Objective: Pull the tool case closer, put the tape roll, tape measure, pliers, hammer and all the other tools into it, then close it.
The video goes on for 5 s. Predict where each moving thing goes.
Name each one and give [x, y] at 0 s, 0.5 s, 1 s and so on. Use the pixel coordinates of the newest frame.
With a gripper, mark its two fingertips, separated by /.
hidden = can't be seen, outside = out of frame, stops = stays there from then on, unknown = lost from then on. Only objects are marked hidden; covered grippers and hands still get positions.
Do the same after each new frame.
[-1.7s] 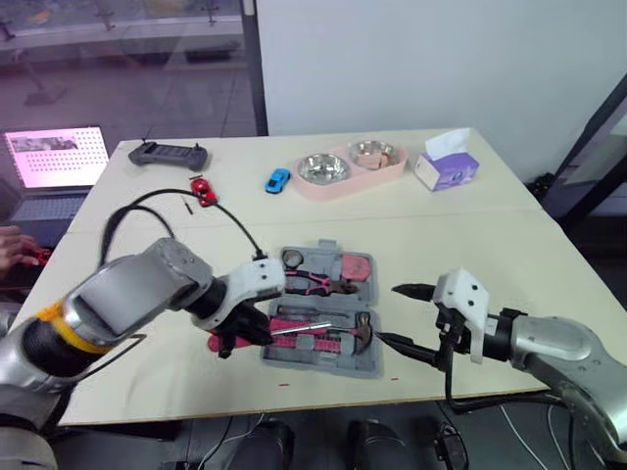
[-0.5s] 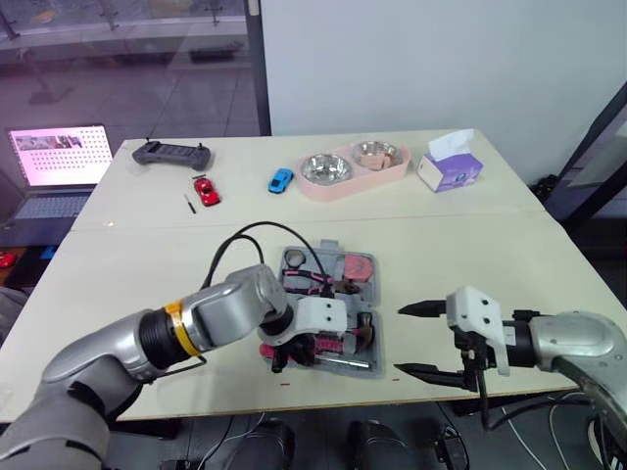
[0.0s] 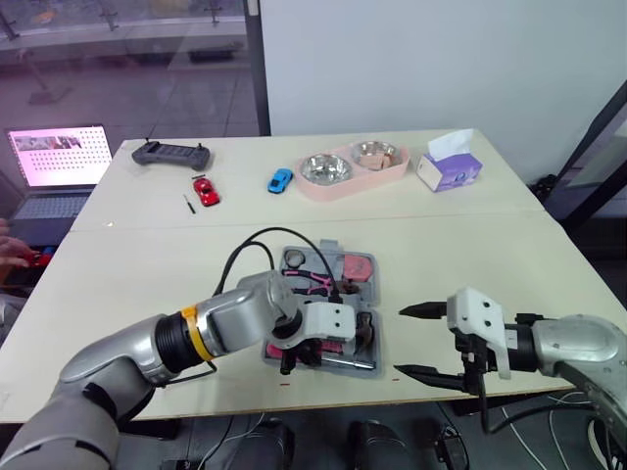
pink-handled screwdriver: [319, 357] [321, 357] [322, 358] [322, 360] [322, 361] [323, 361] [323, 361] [322, 360] [323, 361] [325, 367] [327, 386]
grey tool case: [325, 311] [327, 312] [327, 312] [327, 312] [327, 313] [328, 313] [328, 313] [327, 313] [326, 314] [328, 318] [327, 333]
black tape roll: [293, 259] [293, 259] [293, 259] [293, 259] [293, 260] [293, 261] [293, 261] [293, 261] [293, 262] [291, 266] [285, 280]
pink tape measure: [358, 267] [358, 267] [358, 267] [357, 267] [356, 268] [357, 268] [357, 268] [356, 268] [356, 268] [355, 272] [351, 281]
pink and black pliers: [321, 285] [321, 285] [321, 285] [321, 285] [320, 286] [321, 287] [320, 287] [319, 287] [320, 287] [319, 291] [315, 305]
pink-handled hammer: [325, 329] [326, 330] [326, 330] [326, 330] [326, 330] [327, 331] [326, 331] [325, 331] [325, 331] [327, 336] [326, 352]
left gripper: [316, 365]/[320, 353] [318, 365]/[322, 353] [322, 369]/[326, 352] [320, 366]/[324, 348] [314, 350]/[315, 344] [319, 352]/[320, 347] [299, 325]/[300, 320] [278, 297]/[278, 293] [277, 298]/[277, 295] [282, 306]/[282, 304] [279, 324]/[279, 321]
right gripper: [394, 366]/[399, 312] [393, 367]/[400, 314] [392, 368]/[400, 315] [390, 366]/[399, 313] [388, 363]/[397, 311] [390, 360]/[399, 309] [392, 348]/[405, 305] [395, 332]/[407, 302] [392, 312]/[394, 305] [372, 308]/[374, 304] [370, 321]/[372, 317]

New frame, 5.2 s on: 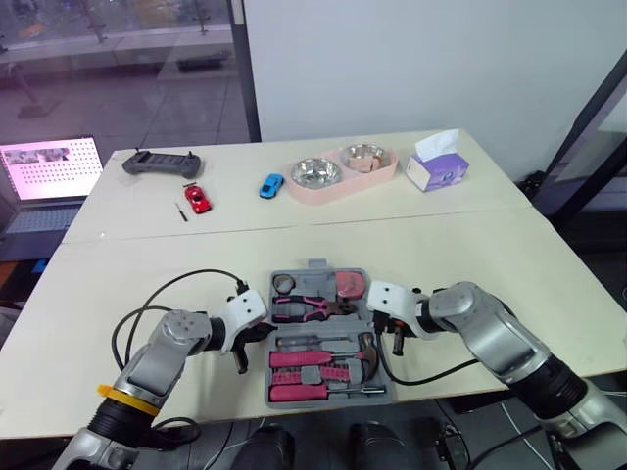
black tape roll: [283, 284] [280, 286] [281, 285] [282, 285] [283, 284] [283, 284] [283, 284] [282, 286] [277, 283] [273, 278] [270, 278]
left gripper: [277, 329]/[277, 326] [275, 332]/[275, 329] [285, 345]/[285, 341] [295, 357]/[295, 354] [306, 370]/[306, 366] [305, 369]/[305, 365] [306, 370]/[306, 366] [304, 370]/[304, 366] [302, 370]/[302, 366] [300, 370]/[300, 366] [293, 362]/[293, 357]
right gripper: [369, 325]/[371, 321] [366, 325]/[368, 321] [374, 321]/[376, 317] [381, 318]/[383, 314] [388, 314]/[390, 310] [381, 302]/[393, 284] [353, 293]/[377, 282] [341, 289]/[359, 288] [336, 279]/[346, 284] [340, 277]/[347, 280] [339, 282]/[346, 281]

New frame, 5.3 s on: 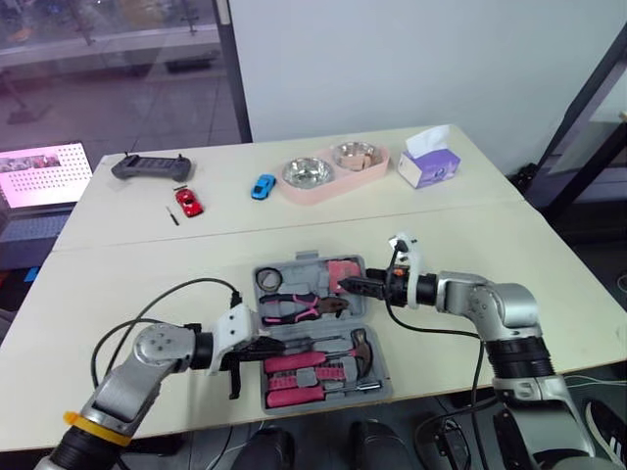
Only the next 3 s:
grey tool case: [319, 335] [324, 357] [327, 366] [327, 366] [328, 366] [332, 367] [341, 368]
left gripper: [285, 349]/[285, 344] [236, 348]/[236, 344] [217, 336]/[217, 333] [217, 320]/[217, 317] [219, 317]/[219, 314] [220, 319]/[220, 316] [222, 324]/[222, 321]
right gripper: [338, 283]/[346, 282] [386, 343]/[382, 310] [419, 358]/[416, 309] [438, 347]/[440, 293] [431, 356]/[432, 302] [427, 368]/[422, 311] [424, 373]/[418, 315]

